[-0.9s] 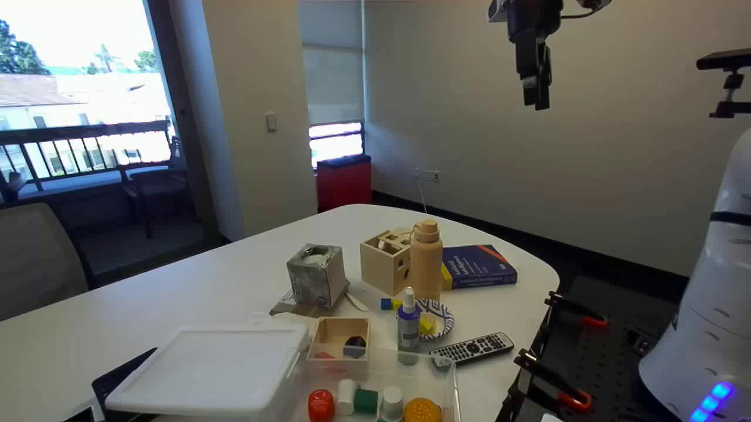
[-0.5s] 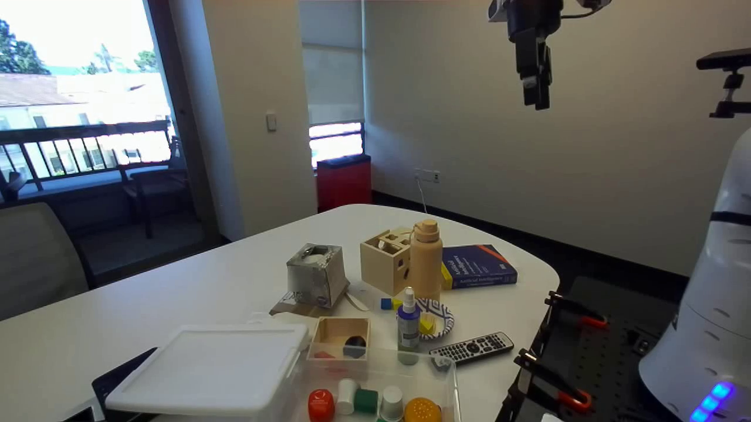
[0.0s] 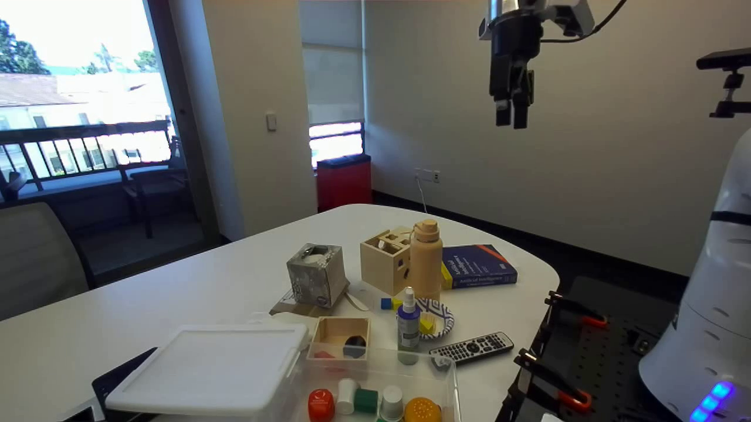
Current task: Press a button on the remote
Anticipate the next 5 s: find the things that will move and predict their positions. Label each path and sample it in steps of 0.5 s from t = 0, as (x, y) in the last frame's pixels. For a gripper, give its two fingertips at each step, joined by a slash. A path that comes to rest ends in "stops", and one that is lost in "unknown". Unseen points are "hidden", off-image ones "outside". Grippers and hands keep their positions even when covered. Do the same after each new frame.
gripper: (517, 129)/(503, 126) (489, 181)/(467, 184) (494, 238)/(468, 243) (494, 280)/(474, 282) (483, 303)/(481, 303) (479, 320)/(479, 320) (480, 333)/(480, 333) (482, 344)/(482, 344) (477, 349)/(477, 349) stops

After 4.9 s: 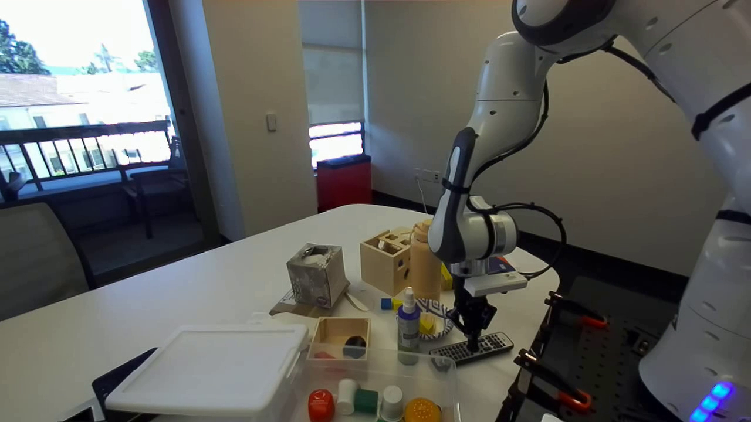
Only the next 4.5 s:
gripper: (474, 347)/(474, 347) (474, 347)/(473, 347) (474, 347)/(474, 347) (474, 347)/(474, 347) (474, 347)/(474, 347) (473, 346)/(473, 347) (471, 338)/(470, 339) (470, 309)/(465, 310) (463, 253)/(443, 262) (458, 211)/(431, 221)

